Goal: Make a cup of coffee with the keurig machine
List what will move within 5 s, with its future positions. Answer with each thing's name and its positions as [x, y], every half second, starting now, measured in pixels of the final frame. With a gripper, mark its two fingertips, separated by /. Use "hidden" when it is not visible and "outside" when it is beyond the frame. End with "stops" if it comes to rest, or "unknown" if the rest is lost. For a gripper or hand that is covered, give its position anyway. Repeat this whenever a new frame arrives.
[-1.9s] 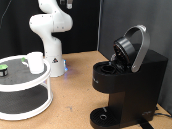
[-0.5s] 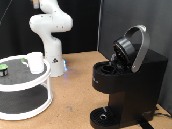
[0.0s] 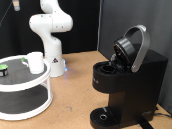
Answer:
gripper: [28, 8]/[27, 5] [13, 11]/[13, 8] [10, 12]/[11, 8] [3, 18]/[6, 13] [2, 21]/[3, 17] [2, 27]/outside [3, 32]/outside [1, 41]/outside [2, 53]/outside [4, 58]/outside [6, 63]/outside

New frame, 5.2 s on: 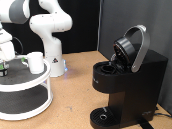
gripper: [6, 65]/outside [5, 68]/outside [7, 69]/outside [5, 68]/outside [2, 67]/[1, 67] [1, 66]/[1, 66] [3, 65]/outside [8, 66]/outside [10, 69]/outside [10, 73]/outside [9, 73]/[1, 70]

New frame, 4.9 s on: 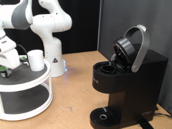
coffee pod with green lid: [5, 71] [3, 69] [2, 61] [8, 57] [20, 53] [29, 50] [43, 46] [53, 43] [65, 37] [82, 33] [95, 31]
gripper: [10, 73]/outside [8, 73]/[1, 70] [6, 68]/outside [3, 59]/outside [14, 57]/[10, 56] [23, 52]/[21, 51] [32, 50]/[33, 49] [48, 46]/[48, 44] [55, 45]/[55, 43] [71, 36]/[68, 33] [90, 35]/[86, 32]

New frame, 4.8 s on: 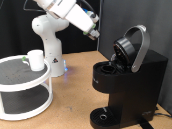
coffee pod with green lid: [92, 32] [98, 31] [98, 39] [98, 47] [103, 53] [106, 59] [107, 62] [107, 67] stops
gripper: [82, 35]/[79, 32] [97, 33]/[92, 31] [100, 33]/[96, 31] [99, 43]/[94, 39] [102, 52]/[97, 48] [107, 59]/[101, 55] [109, 63]/[103, 58] [110, 65]/[104, 60] [108, 70]/[103, 64] [109, 71]/[102, 64] [113, 71]/[103, 62]

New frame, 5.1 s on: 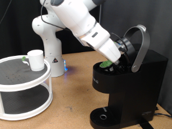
coffee pod with green lid: [107, 66] [107, 66] [107, 66] [108, 68] [108, 69] stops
gripper: [113, 70]/[104, 61] [115, 58]/[104, 51] [111, 56]/[100, 49] [108, 59]/[98, 51] [109, 63]/[99, 54] [112, 63]/[102, 54] [115, 61]/[104, 54] [107, 60]/[99, 52] [104, 58]/[96, 50] [106, 41]/[97, 37] [110, 29]/[101, 26]

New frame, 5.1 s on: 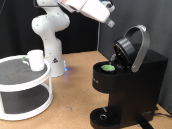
black Keurig lid with silver handle: [131, 48] [131, 48] [131, 48] [131, 48] [131, 48] [131, 48] [131, 48] [131, 48] [130, 48] [127, 49] [124, 49]
gripper: [110, 27]/[101, 24] [114, 21]/[106, 18] [129, 15]/[118, 13] [143, 11]/[130, 10] [152, 15]/[138, 14] [152, 19]/[144, 18] [150, 23]/[150, 23] [151, 26]/[151, 26] [147, 29]/[147, 29] [143, 28]/[143, 28] [133, 25]/[133, 25]

